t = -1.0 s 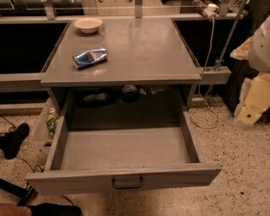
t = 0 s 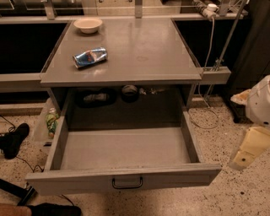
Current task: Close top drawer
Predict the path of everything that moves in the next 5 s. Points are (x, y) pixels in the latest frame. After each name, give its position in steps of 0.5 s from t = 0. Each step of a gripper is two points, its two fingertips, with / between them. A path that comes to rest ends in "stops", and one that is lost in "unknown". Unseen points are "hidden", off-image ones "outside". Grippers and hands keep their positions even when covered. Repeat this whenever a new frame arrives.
robot gripper: (231, 99)/(233, 167) (226, 103)/(229, 173) (213, 117)/(219, 191) (205, 127)/(213, 200) (196, 138)/(207, 210) (187, 147)/(201, 214) (175, 157)/(194, 214) (174, 160)/(192, 214) (171, 169)/(188, 214) (164, 175)/(183, 214) (159, 181)/(176, 214)

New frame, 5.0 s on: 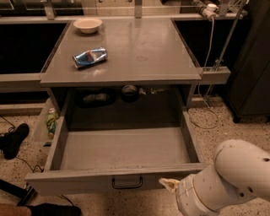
gray top drawer: (125, 141) (125, 141) (125, 139) (125, 129) (124, 126) (124, 118) (124, 111) (124, 107) (124, 106) (124, 100) (124, 92)
robot gripper: (159, 181)/(176, 214) (159, 181)/(175, 214) (157, 179)/(172, 214) (154, 169)/(169, 214) (151, 162)/(163, 214) (151, 150)/(159, 198) (150, 140)/(154, 187) (148, 134)/(151, 180) (148, 133)/(151, 177) (151, 124)/(152, 164) (157, 115)/(154, 154)

